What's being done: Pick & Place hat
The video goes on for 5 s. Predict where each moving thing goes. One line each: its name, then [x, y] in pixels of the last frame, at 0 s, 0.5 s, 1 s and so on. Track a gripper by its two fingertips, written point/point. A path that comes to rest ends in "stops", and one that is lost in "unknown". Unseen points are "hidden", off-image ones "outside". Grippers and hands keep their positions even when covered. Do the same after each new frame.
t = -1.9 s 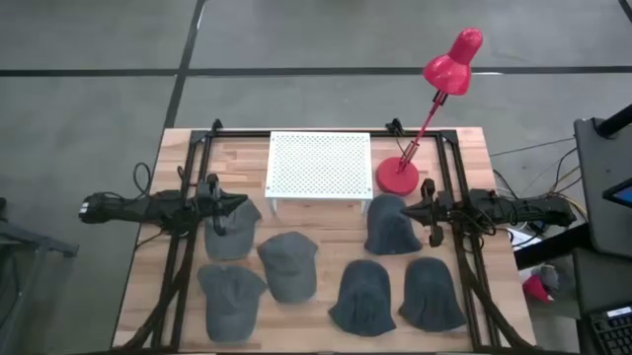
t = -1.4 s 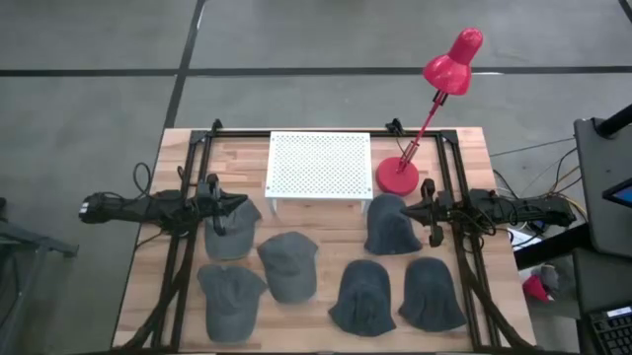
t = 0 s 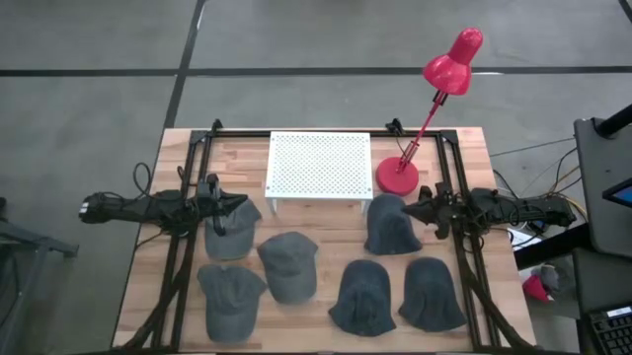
dark blue bucket hat: [391, 226] [391, 226] [391, 226] [391, 226] [391, 226] [391, 226] [392, 227] [398, 230] [398, 226] [377, 200] [355, 175]
robot's right gripper: [402, 209]/[402, 209] [403, 218]/[403, 218] [417, 235]/[417, 235] [416, 250]/[420, 246] [410, 239]/[417, 233] [403, 235]/[413, 229] [402, 236]/[412, 231] [412, 236]/[413, 236] [408, 232]/[409, 231] [377, 199]/[378, 199] [359, 176]/[362, 176]

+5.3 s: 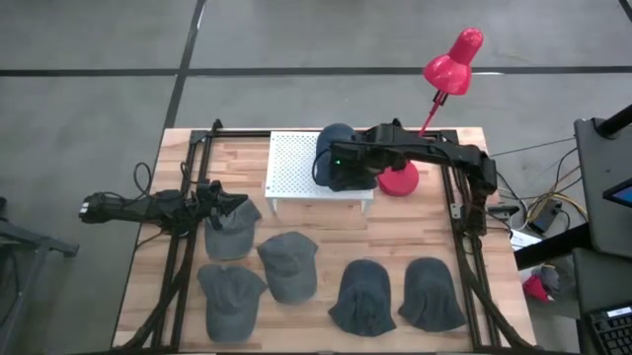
robot's right gripper: [361, 170]/[364, 170] [363, 166]/[366, 166] [362, 170]/[365, 169] [360, 171]/[367, 170] [356, 172]/[367, 170] [358, 182]/[367, 179] [405, 255]/[413, 251] [438, 294]/[452, 287] [443, 305]/[455, 295] stops

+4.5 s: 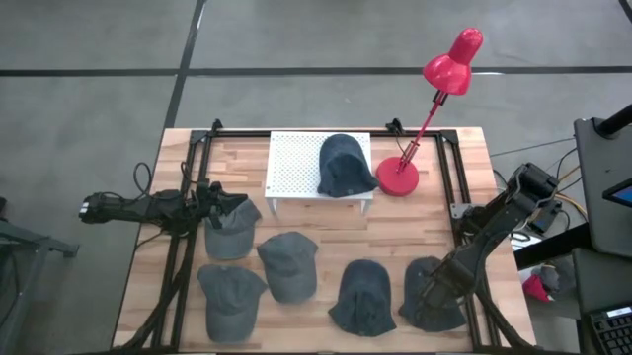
dark blue bucket hat: [431, 296] [432, 296] [434, 297] [422, 277] [390, 228] [358, 178] [346, 154] [348, 146] [348, 151] [351, 155] [351, 158]
robot's right gripper: [443, 306]/[455, 294] [440, 304]/[452, 296] [444, 303]/[446, 302] [440, 291]/[440, 291] [409, 237]/[409, 237] [370, 178]/[370, 178] [353, 154]/[354, 154] [358, 155]/[358, 154] [359, 160]/[359, 160] [366, 160]/[366, 160] [368, 163]/[369, 163]

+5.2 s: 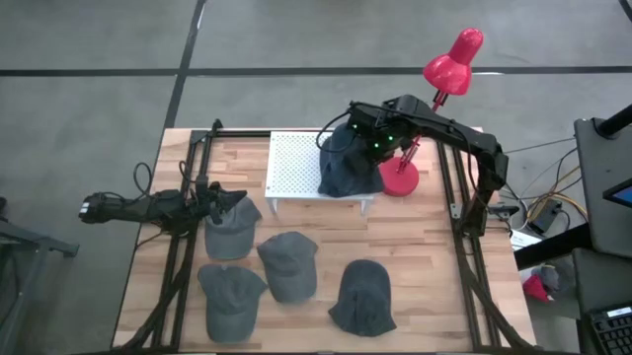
robot's right gripper: [369, 164]/[369, 164] [365, 160]/[369, 158] [363, 158]/[369, 155] [358, 155]/[363, 152] [361, 225]/[363, 222] [392, 283]/[394, 278] [393, 312]/[405, 301] [388, 321]/[404, 309] [381, 319]/[397, 309] [378, 318]/[394, 310] [376, 314]/[388, 310]

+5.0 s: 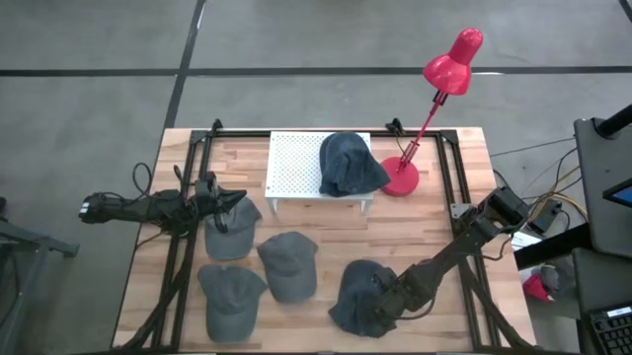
dark blue bucket hat: [362, 300] [356, 306] [347, 269] [337, 202] [339, 149] [349, 149] [355, 152] [354, 157] stops
robot's right gripper: [376, 314]/[388, 310] [378, 318]/[378, 317] [368, 292]/[368, 292] [363, 214]/[363, 214] [364, 161]/[364, 161] [371, 151]/[371, 151] [375, 160]/[375, 160] [372, 161]/[374, 160] [368, 159]/[374, 154] [368, 148]/[373, 144] [387, 150]/[389, 146]

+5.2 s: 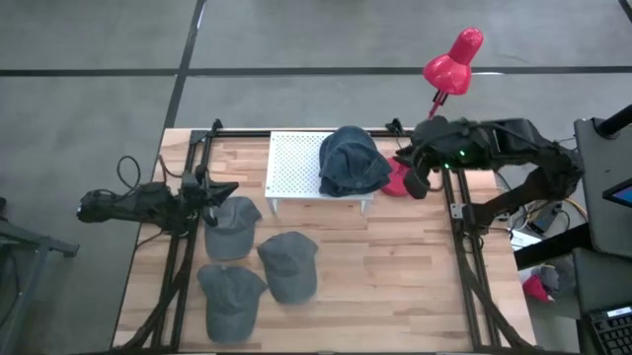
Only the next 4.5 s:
robot's left gripper: [240, 185]/[240, 185] [240, 190]/[240, 190] [228, 203]/[228, 203] [216, 216]/[216, 216] [215, 216]/[215, 216] [227, 217]/[227, 217] [228, 217]/[229, 217] [227, 212]/[238, 214] [228, 214]/[240, 217] [230, 222]/[243, 223]
robot's right gripper: [393, 157]/[395, 153] [388, 172]/[390, 169] [397, 175]/[399, 172] [401, 180]/[402, 177] [398, 188]/[399, 186] [404, 187]/[405, 184] stops

